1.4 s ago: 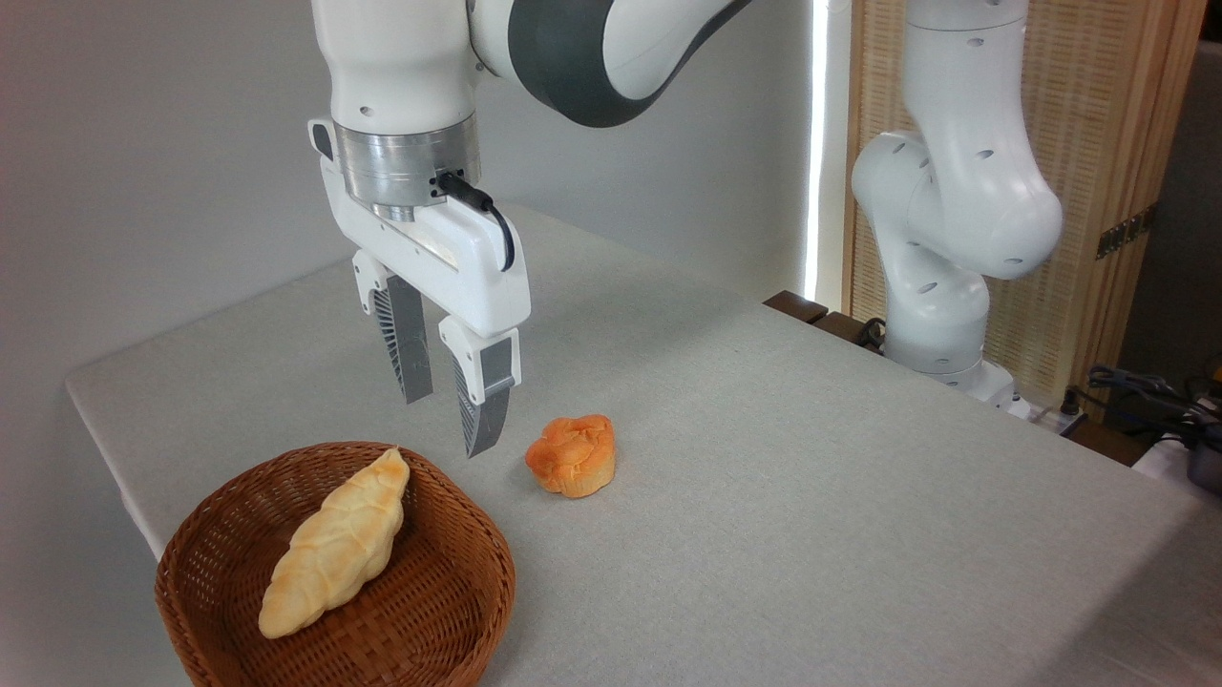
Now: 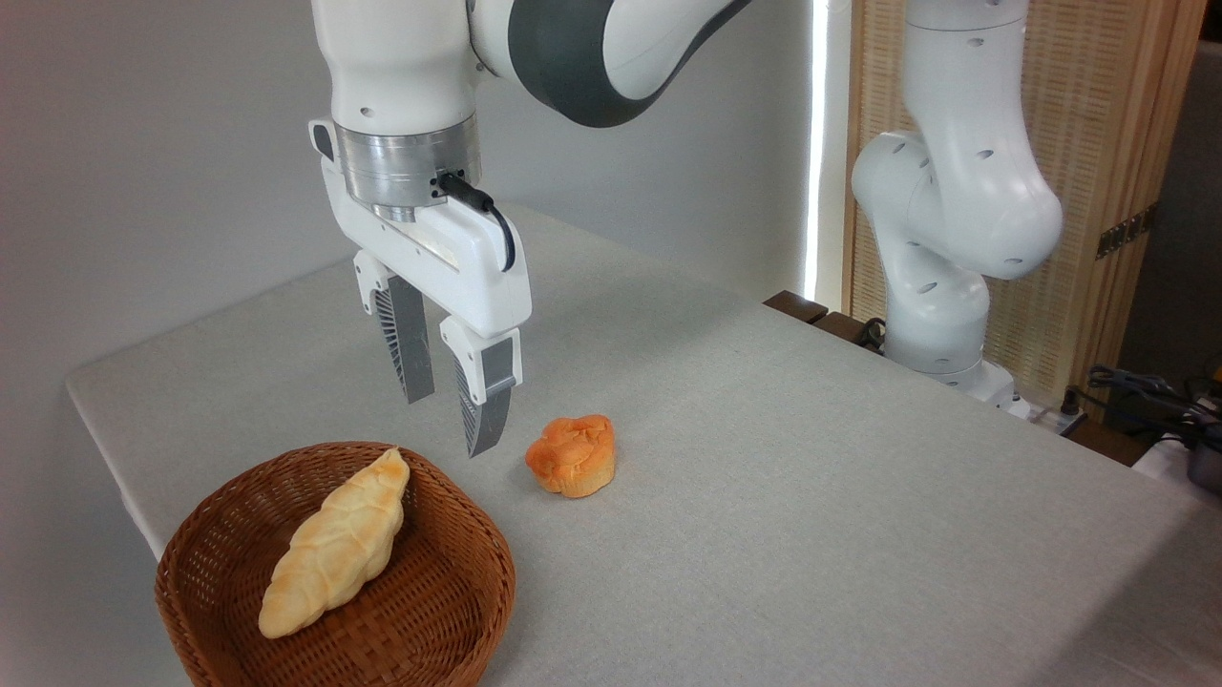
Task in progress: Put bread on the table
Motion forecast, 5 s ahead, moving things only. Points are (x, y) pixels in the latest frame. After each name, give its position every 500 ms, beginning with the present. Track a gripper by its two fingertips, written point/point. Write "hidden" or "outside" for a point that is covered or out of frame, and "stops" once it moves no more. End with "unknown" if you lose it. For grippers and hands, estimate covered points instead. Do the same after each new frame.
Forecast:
long braided bread: (338, 546) (338, 546) (338, 546) (338, 546) (338, 546) (338, 546) (338, 546) (336, 546) (330, 546) (313, 534) (384, 412)
robot gripper: (420, 399)/(481, 452) (420, 399)/(481, 452) (420, 399)/(481, 452) (420, 399)/(481, 452) (393, 416)/(464, 467) (327, 467)/(410, 505) (308, 516)/(388, 550) (305, 534)/(382, 571) (307, 534)/(376, 569) (300, 511)/(349, 542) (365, 385)/(418, 420)

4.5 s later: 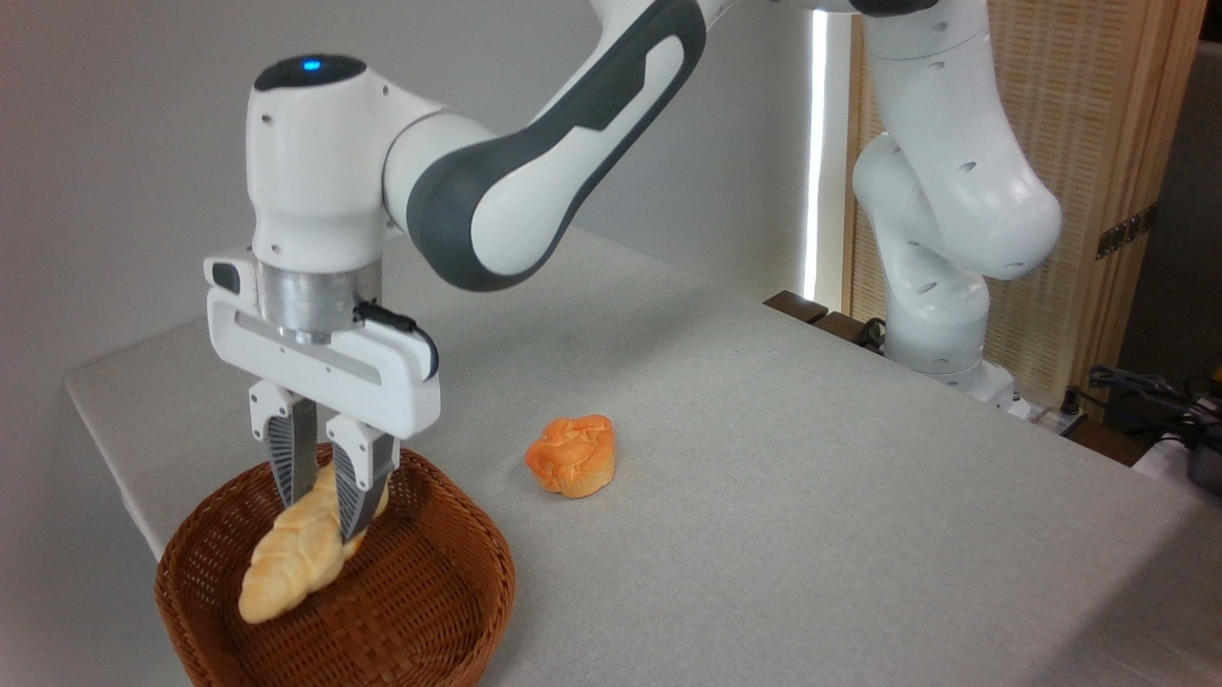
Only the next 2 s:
long braided bread: (313, 534) (384, 412) (464, 390) (507, 381) (500, 389)
robot gripper: (300, 511)/(349, 542) (365, 385)/(418, 420) (443, 369)/(498, 402) (489, 364)/(544, 397) (487, 372)/(540, 406)

